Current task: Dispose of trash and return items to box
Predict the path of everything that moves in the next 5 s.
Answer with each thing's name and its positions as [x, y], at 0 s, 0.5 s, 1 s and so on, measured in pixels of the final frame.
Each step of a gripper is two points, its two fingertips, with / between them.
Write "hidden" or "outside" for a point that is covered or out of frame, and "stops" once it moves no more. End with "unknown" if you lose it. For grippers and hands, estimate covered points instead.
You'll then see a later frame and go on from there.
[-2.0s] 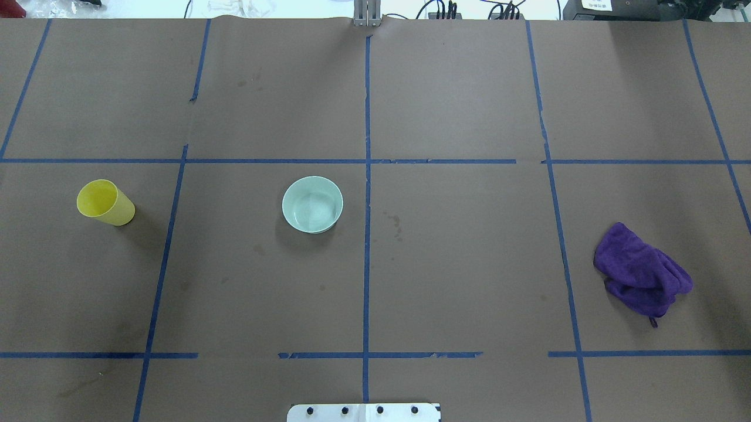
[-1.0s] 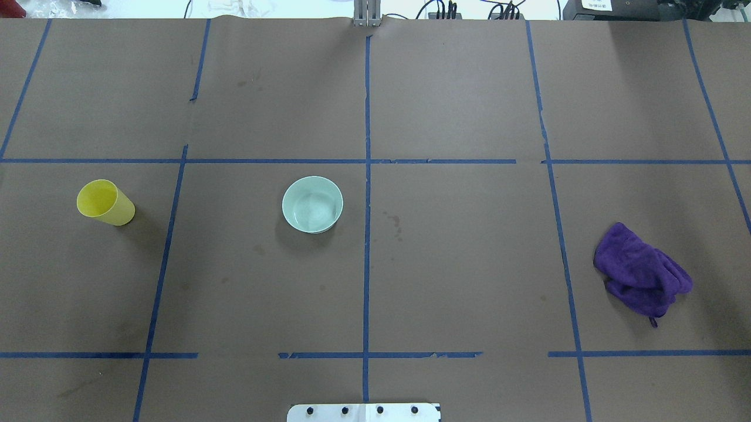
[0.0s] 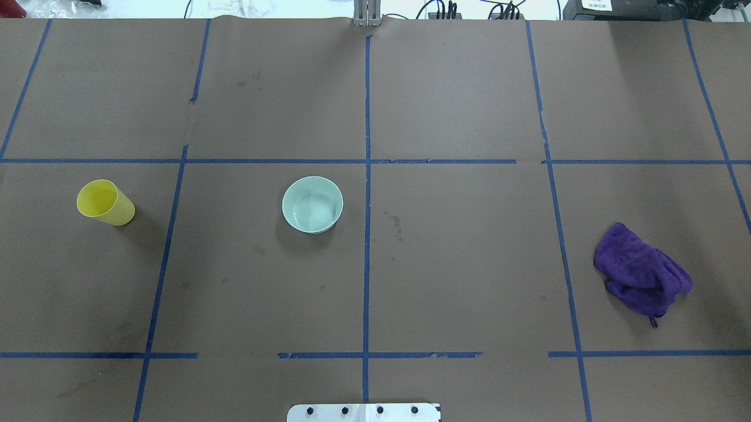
yellow cup: [106, 203] [106, 203] [106, 203] [106, 203] [106, 203] [106, 203] [106, 204] [89, 188] [1, 169] hidden hidden
robot's left gripper: outside outside outside/[39, 179] [45, 180]/[89, 182] [51, 191]/[95, 193] [67, 201]/[105, 204] [88, 205]/[95, 206] [73, 189]/[75, 189] outside outside outside

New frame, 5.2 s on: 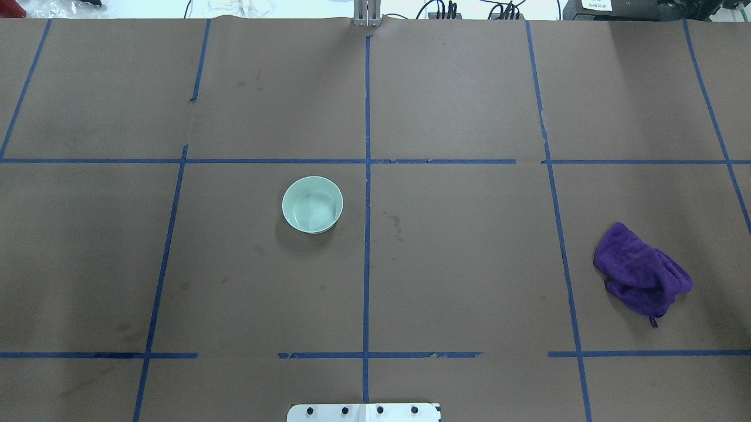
purple cloth: [641, 271] [641, 271] [641, 271] [641, 271] [641, 271] [641, 271] [649, 267] [675, 255] [701, 243] hidden hidden
robot's left gripper: outside outside outside outside outside outside outside outside/[21, 128] [101, 171]/[139, 168] [226, 221]/[265, 214] [249, 229]/[287, 221]
robot's right gripper: outside outside outside [750, 198]/outside [690, 207]/[726, 202] [648, 249]/[687, 253] [628, 270]/[668, 271] [645, 278]/[656, 278] [694, 250]/[696, 251] outside outside

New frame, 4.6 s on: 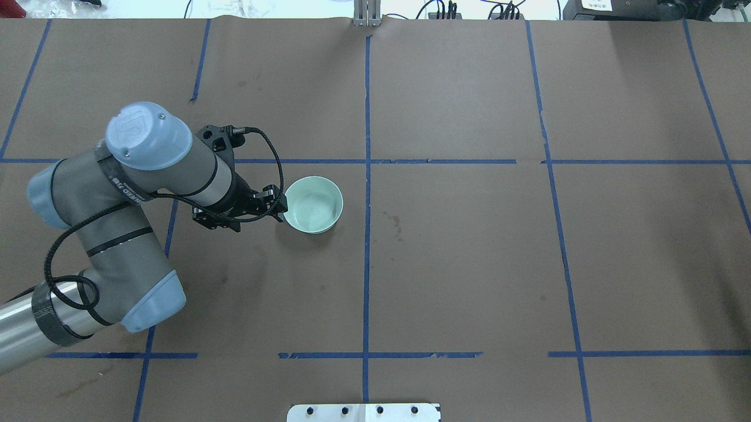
mint green bowl: [312, 204] [312, 204] [312, 204] [312, 204] [316, 206] [314, 198] [270, 153] [132, 105] hidden hidden hidden
robot's left gripper: [238, 225]/[277, 217] [253, 228]/[290, 221] [264, 225]/[300, 218] [273, 222]/[302, 216] [289, 219]/[293, 218] [292, 209]/[293, 209] [247, 157]/[249, 157] [111, 105]/[113, 106] outside outside outside

